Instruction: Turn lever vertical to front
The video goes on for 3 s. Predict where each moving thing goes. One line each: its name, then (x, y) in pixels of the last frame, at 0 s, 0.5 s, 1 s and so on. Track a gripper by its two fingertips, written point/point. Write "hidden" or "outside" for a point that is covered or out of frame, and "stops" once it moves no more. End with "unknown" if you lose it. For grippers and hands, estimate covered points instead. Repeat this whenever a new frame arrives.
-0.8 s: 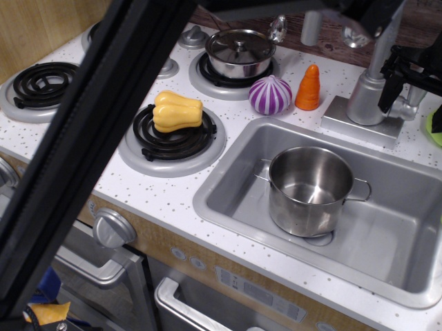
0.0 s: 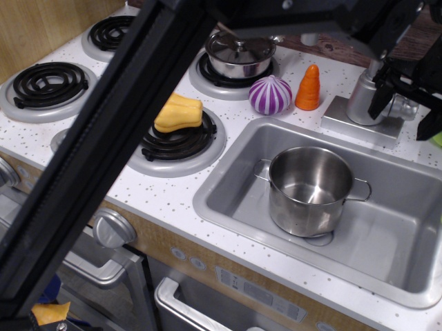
silver faucet lever: (415, 95) (415, 95) (415, 95) (414, 97) (411, 104) (408, 112) (405, 121)
black gripper: (373, 118)/(420, 139) (386, 102)/(426, 120) (399, 87)/(432, 101) (405, 88)/(431, 98) (398, 108)/(425, 116) (394, 122)/(421, 128) (390, 132)/(417, 138)

